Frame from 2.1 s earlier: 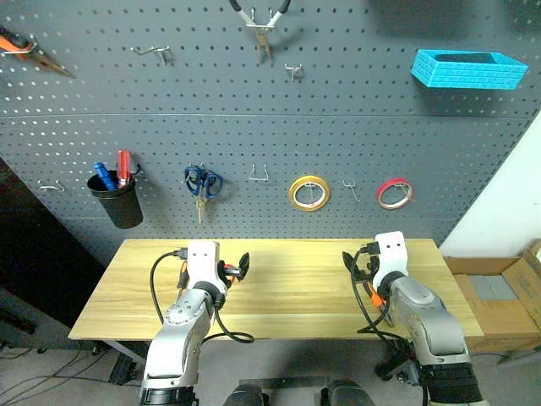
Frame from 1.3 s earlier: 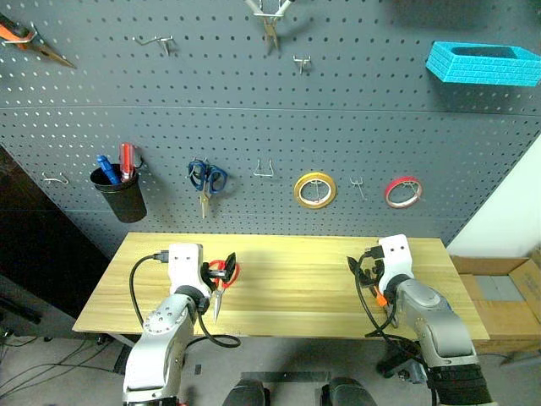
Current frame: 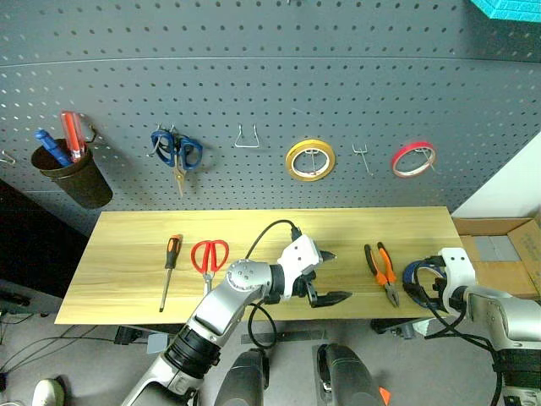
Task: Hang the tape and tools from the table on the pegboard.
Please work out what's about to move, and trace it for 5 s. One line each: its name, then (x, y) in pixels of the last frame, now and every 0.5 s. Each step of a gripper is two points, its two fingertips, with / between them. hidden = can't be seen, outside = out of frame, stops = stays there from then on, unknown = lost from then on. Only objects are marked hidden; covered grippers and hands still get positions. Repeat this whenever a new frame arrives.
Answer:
blue tape roll: (424, 280) (423, 278) (424, 278) (421, 271) (407, 237) (385, 207) (361, 194) (356, 181) (344, 191) (345, 181) (348, 165)
orange and black pliers: (383, 273) (381, 269) (383, 268) (382, 267) (379, 272) (375, 279) (373, 285) (373, 285) (373, 285) (375, 281) (377, 269)
red-handled scissors: (209, 266) (206, 264) (206, 262) (206, 261) hidden hidden (213, 287) (213, 287) (213, 287) hidden (205, 267)
orange and black screwdriver: (169, 271) (166, 268) (166, 266) (166, 266) (168, 273) (171, 281) (172, 286) (172, 286) (173, 285) (173, 281) (166, 271)
left gripper: (353, 293)/(336, 256) (351, 296)/(334, 259) (347, 289)/(329, 253) (348, 282)/(330, 246) (342, 257)/(323, 224) (331, 236)/(308, 206) (318, 223)/(289, 198) (319, 219)/(290, 195) (318, 219)/(288, 196) (317, 236)/(289, 212) (317, 263)/(292, 237)
right gripper: (404, 285)/(431, 264) (401, 289)/(425, 266) (399, 279)/(421, 259) (409, 276)/(418, 270) (395, 244)/(404, 238) (372, 217)/(381, 212) (347, 208)/(356, 203) (342, 194)/(354, 186) (325, 203)/(351, 183) (331, 229)/(364, 208) (354, 257)/(383, 240)

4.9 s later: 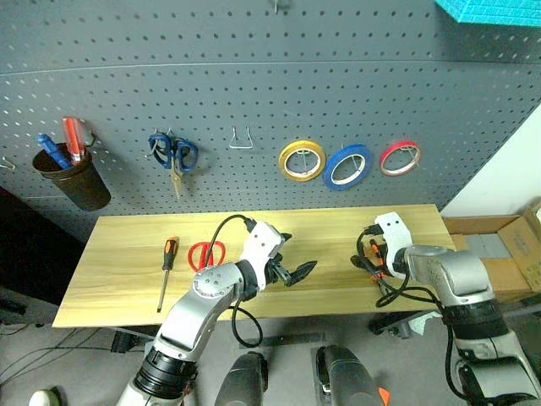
blue tape roll: (347, 167) (352, 160) (357, 154) (357, 154) (373, 170) (374, 178) (372, 181) (369, 178) (381, 169) (393, 159) (404, 151)
orange and black pliers: (376, 270) (380, 265) (385, 261) (347, 253) (284, 182) (276, 137) (276, 111) (274, 88) (283, 74) (292, 60) (298, 47)
red-handled scissors: (205, 268) (204, 263) (203, 259) (202, 259) (221, 258) hidden hidden (221, 261) (226, 249) (231, 237) (235, 228)
orange and black screwdriver: (167, 271) (165, 267) (163, 262) (162, 263) (180, 261) hidden hidden hidden hidden hidden (195, 225)
left gripper: (317, 261)/(292, 235) (318, 270)/(292, 244) (320, 278)/(292, 252) (308, 268)/(277, 245) (276, 222)/(234, 207) (267, 197)/(221, 185) (261, 183)/(214, 174) (257, 174)/(209, 167) (250, 182)/(200, 174) (244, 190)/(191, 180) (238, 196)/(183, 185)
right gripper: (352, 258)/(382, 239) (361, 255)/(384, 241) (370, 253)/(386, 244) (334, 253)/(350, 239) (270, 184)/(293, 170) (260, 135)/(287, 126) (260, 107)/(287, 100) (257, 82)/(285, 78) (265, 67)/(295, 65) (273, 51)/(306, 51) (278, 36)/(314, 38)

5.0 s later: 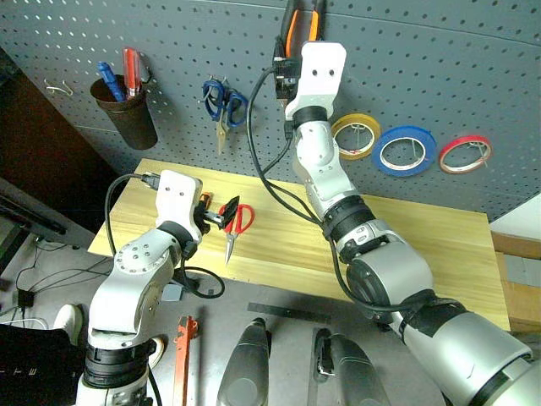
blue tape roll: (404, 151) (406, 149) (412, 152) (411, 151) (411, 151) (387, 145) (379, 143) (379, 143) (376, 142) (381, 144) (388, 157)
orange and black pliers: (298, 47) (306, 24) (308, 44) (302, 81) (301, 88) (272, 90) (263, 90) (263, 90) (258, 90) (265, 90) (282, 104)
red-handled scissors: (235, 228) (237, 225) (237, 227) (236, 227) (234, 228) (219, 233) (215, 234) (215, 234) (213, 237) (209, 230) (183, 195)
orange and black screwdriver: (195, 225) (197, 222) (197, 224) (196, 224) (195, 225) hidden (174, 234) (174, 234) (172, 236) (174, 234) (188, 239)
left gripper: (238, 196)/(183, 185) (240, 195)/(185, 184) (239, 198)/(184, 187) (239, 195)/(184, 184) (243, 197)/(188, 187) (225, 220)/(174, 215) (219, 256)/(172, 252) (221, 250)/(178, 245) (208, 253)/(199, 251) (211, 250)/(203, 249) (194, 218)/(185, 218)
right gripper: (278, 36)/(314, 38) (286, 10)/(322, 12) (284, 31)/(331, 34) (274, 74)/(325, 73) (302, 114)/(346, 105) (273, 226)/(297, 190) (267, 286)/(281, 239) (263, 274)/(278, 230) (262, 271)/(277, 228) (278, 248)/(300, 211) (287, 201)/(316, 167)

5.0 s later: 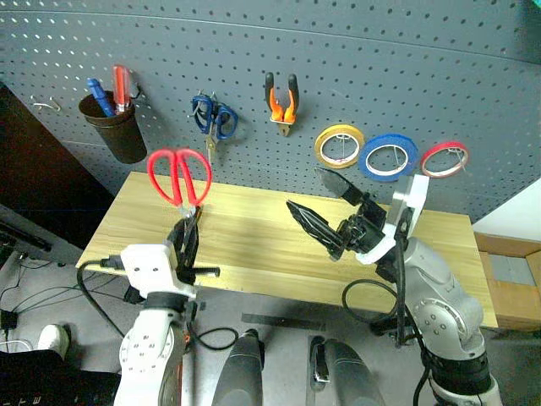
blue tape roll: (388, 157) (387, 164) (385, 164) (377, 161) (381, 152) (384, 143) (383, 137) (385, 139) (387, 149) (400, 165) (398, 166)
orange and black pliers: (282, 104) (287, 112) (285, 112) (274, 112) (273, 99) (267, 86) (260, 79) (263, 81) (274, 91) (299, 105) (297, 107)
red-handled scissors: (183, 195) (196, 147) (208, 149) (205, 144) (198, 129) (190, 119) (178, 114) (177, 115) (196, 121) (223, 128) (222, 129)
orange and black screwdriver: (188, 239) hidden hidden (182, 244) (181, 234) (173, 231) (168, 229) (168, 225) (168, 214) (91, 73) (99, 28)
left gripper: (194, 218)/(185, 218) (202, 173)/(195, 173) (216, 176)/(199, 174) (219, 215)/(174, 211) (177, 224)/(126, 219) (182, 210)/(142, 206) (177, 217)/(158, 215) (174, 210)/(164, 210) (173, 199)/(163, 199) (92, 54)/(80, 54) (102, 4)/(90, 4)
right gripper: (287, 201)/(316, 167) (283, 196)/(314, 163) (287, 198)/(319, 166) (277, 223)/(306, 188) (237, 241)/(260, 201) (215, 212)/(244, 177) (225, 212)/(254, 179) (229, 211)/(259, 178) (230, 214)/(259, 179) (216, 192)/(247, 156) (189, 161)/(225, 121)

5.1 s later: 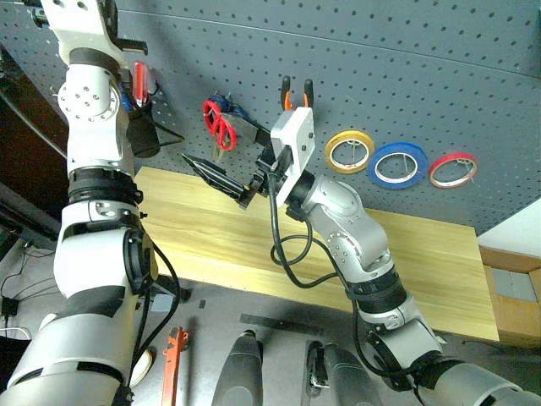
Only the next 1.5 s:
blue tape roll: (397, 165) (389, 152) stops
orange and black pliers: (295, 107) (280, 94) stops
red-handled scissors: (220, 129) (204, 123) stops
orange and black screwdriver: (106, 25) (101, 56) (85, 86) (101, 88)
left gripper: (110, 0)/(98, 0) (106, 47)/(90, 48) (97, 83)/(51, 87) (118, 98)/(41, 106)
right gripper: (183, 155)/(220, 114) (204, 156)/(239, 120) (210, 162)/(245, 127) (218, 165)/(252, 130)

